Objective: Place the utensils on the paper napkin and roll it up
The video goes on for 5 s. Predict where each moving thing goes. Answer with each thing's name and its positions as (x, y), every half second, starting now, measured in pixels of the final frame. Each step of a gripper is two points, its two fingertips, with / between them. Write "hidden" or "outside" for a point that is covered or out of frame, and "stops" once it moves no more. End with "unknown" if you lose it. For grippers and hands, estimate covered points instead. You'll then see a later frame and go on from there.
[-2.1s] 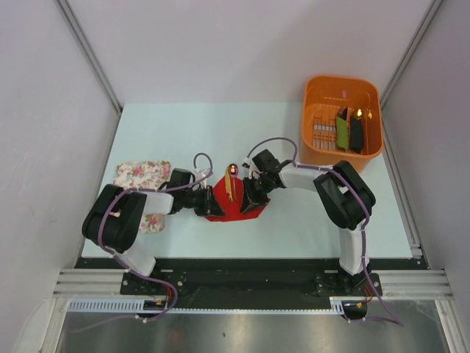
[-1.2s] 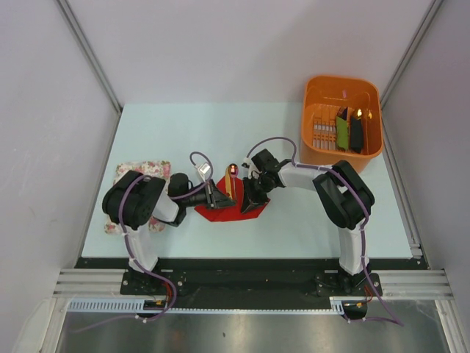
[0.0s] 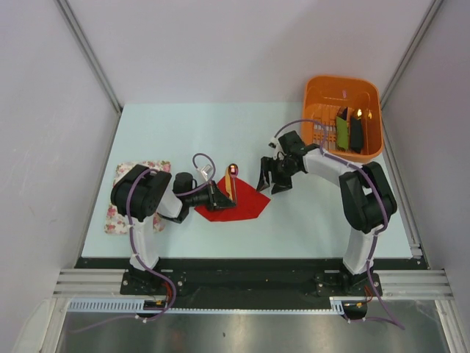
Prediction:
red paper napkin: (232, 201) (232, 201) (230, 201) (227, 201) (224, 201) stops
robot's left gripper: (236, 204)/(236, 204) (236, 204)/(236, 204) (236, 204)/(236, 204) (236, 204)/(236, 204) (236, 204)/(236, 204) (231, 202)/(231, 202) (227, 213)/(227, 213) (227, 213)/(227, 213) (226, 211)/(226, 211) (219, 203)/(219, 203) (224, 208)/(226, 207)
robot's right gripper: (257, 191)/(271, 193) (258, 198)/(268, 200) (254, 200)/(257, 201) (248, 199)/(248, 199) (234, 201)/(234, 201) (233, 200)/(233, 200) (231, 200)/(231, 200) (224, 204)/(224, 204) (221, 203)/(221, 203) (220, 203)/(220, 203) (216, 203)/(220, 205)

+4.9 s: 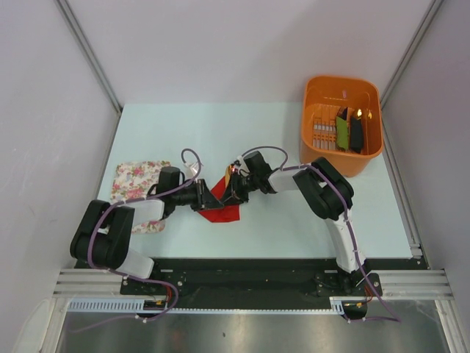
robot's right gripper: (219, 204)/(220, 205) (213, 200)/(220, 204) (217, 191)/(223, 196) (235, 197)/(235, 197) (234, 206)/(234, 206) (233, 205)/(233, 205) (224, 196)/(224, 196) (224, 202)/(224, 202) stops

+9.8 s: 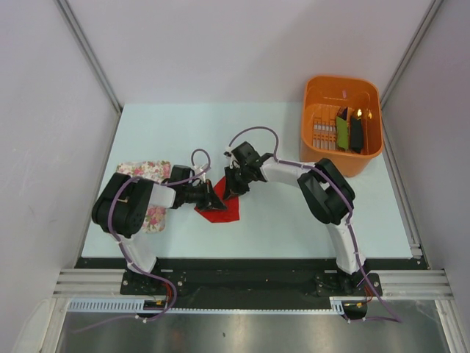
robot's left gripper: (226, 208)/(226, 208) (225, 208)/(226, 208) (228, 210)/(228, 210) (228, 210)/(228, 210) (228, 209)/(228, 209) (226, 207)/(228, 206) (227, 208)/(227, 208) (227, 208)/(227, 208) (218, 208)/(226, 206) (195, 210)/(206, 203) (215, 206)/(224, 201)

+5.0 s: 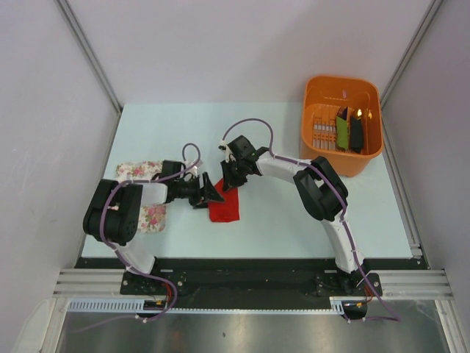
robot's left gripper: (215, 206)/(224, 201) (214, 200)/(221, 196) (212, 210)/(218, 205) (218, 199)/(225, 195) (217, 200)/(222, 198) (216, 200)/(217, 200) (228, 203)/(228, 203) (227, 207)/(227, 207) (227, 207)/(227, 207) (227, 207)/(227, 207) (230, 204)/(230, 204)
robot's right gripper: (224, 192)/(224, 192) (224, 192)/(224, 192) (224, 192)/(224, 192) (224, 192)/(224, 192) (224, 192)/(224, 192) (224, 192)/(224, 192) (224, 192)/(224, 192) (224, 191)/(226, 191) (234, 193)/(235, 193) (230, 195)/(231, 195) (230, 196)/(230, 196)

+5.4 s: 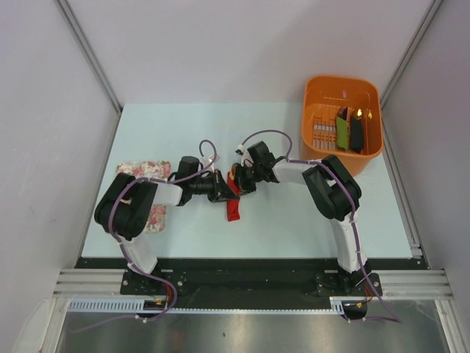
robot's left gripper: (240, 198)/(240, 198) (240, 203)/(240, 203) (240, 205)/(240, 205) (240, 205)/(240, 205) (241, 205)/(241, 205) (241, 206)/(241, 206) (240, 207)/(241, 206) (237, 201)/(240, 200) (236, 213)/(236, 213) (235, 216)/(235, 216) (233, 212)/(238, 211)
robot's right gripper: (229, 196)/(229, 196) (230, 196)/(230, 196) (237, 182)/(243, 183) (229, 186)/(237, 188) (233, 190)/(236, 191) (235, 192)/(238, 193) (237, 195)/(237, 195) stops

